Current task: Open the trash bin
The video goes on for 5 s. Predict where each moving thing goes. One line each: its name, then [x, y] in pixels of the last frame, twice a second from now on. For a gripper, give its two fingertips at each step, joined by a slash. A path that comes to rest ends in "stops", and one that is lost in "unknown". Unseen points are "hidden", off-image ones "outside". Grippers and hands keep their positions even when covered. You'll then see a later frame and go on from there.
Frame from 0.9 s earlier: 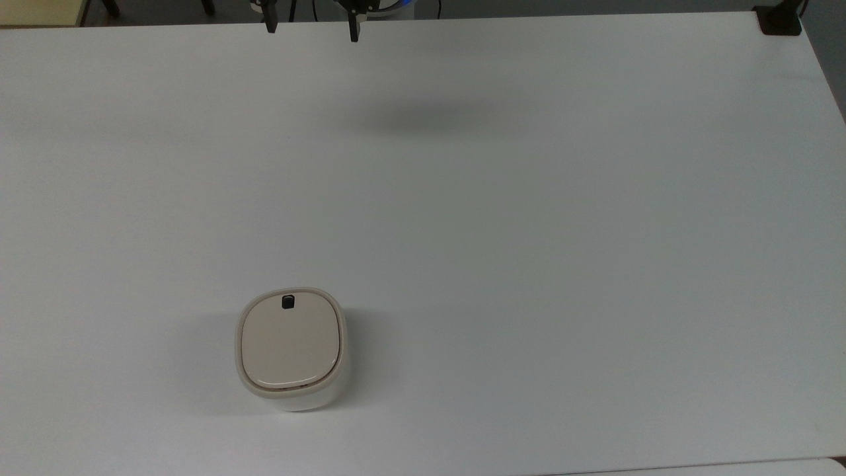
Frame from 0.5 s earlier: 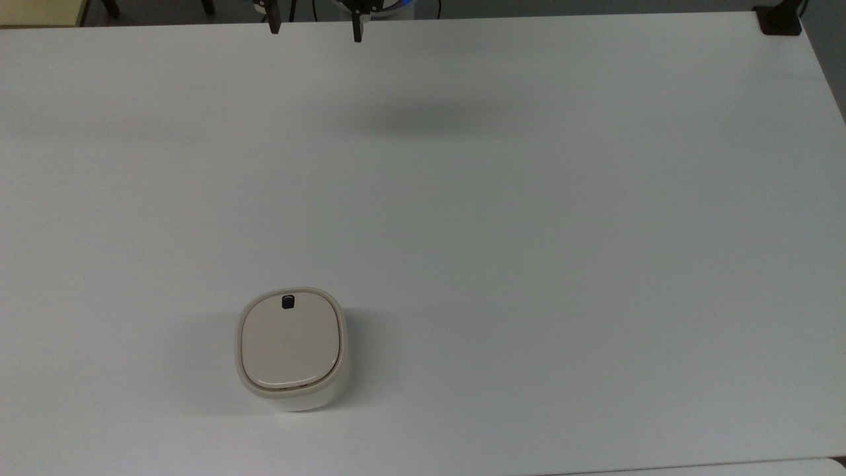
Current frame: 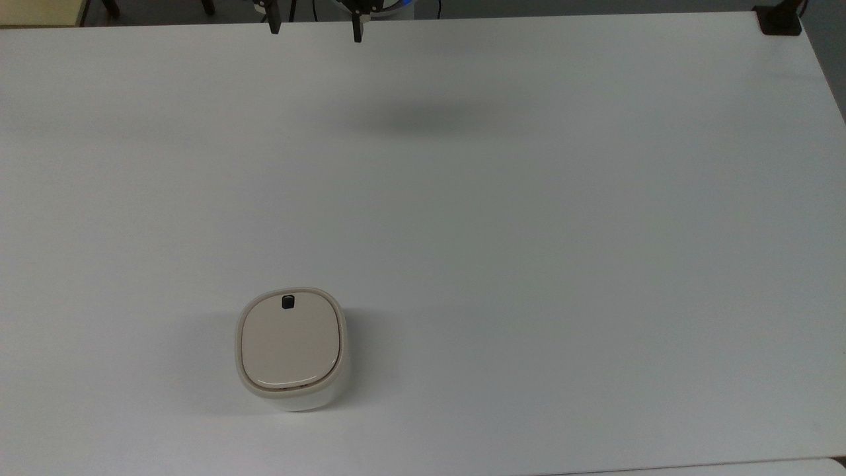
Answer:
gripper: [281, 35]/[355, 42] [277, 34]/[350, 42] [277, 34]/[350, 42] [274, 41]/[348, 41] [276, 54]/[339, 51] [294, 86]/[297, 86] [255, 170]/[255, 170] [244, 257]/[245, 257] [265, 297]/[265, 297] [277, 306]/[277, 306] [296, 310]/[297, 310]

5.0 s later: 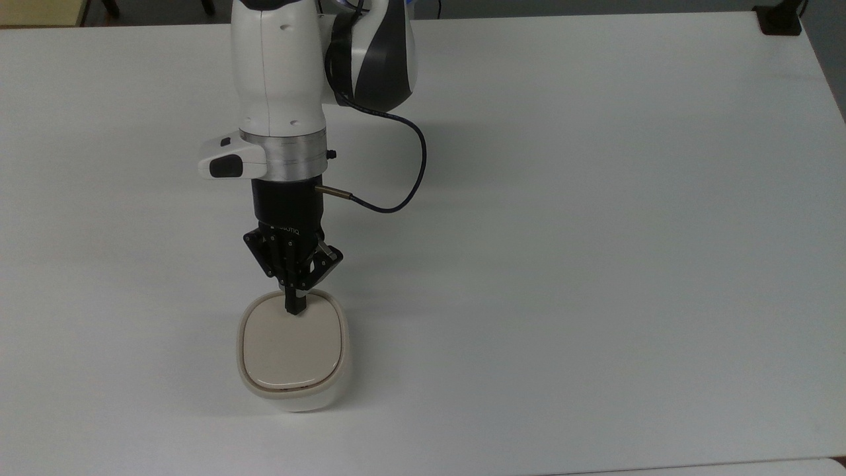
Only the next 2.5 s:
gripper: [296, 310]/[297, 310] [277, 291]/[278, 291] [279, 183]/[280, 183] [273, 76]/[321, 93] [285, 26]/[350, 44] [275, 23]/[347, 27]

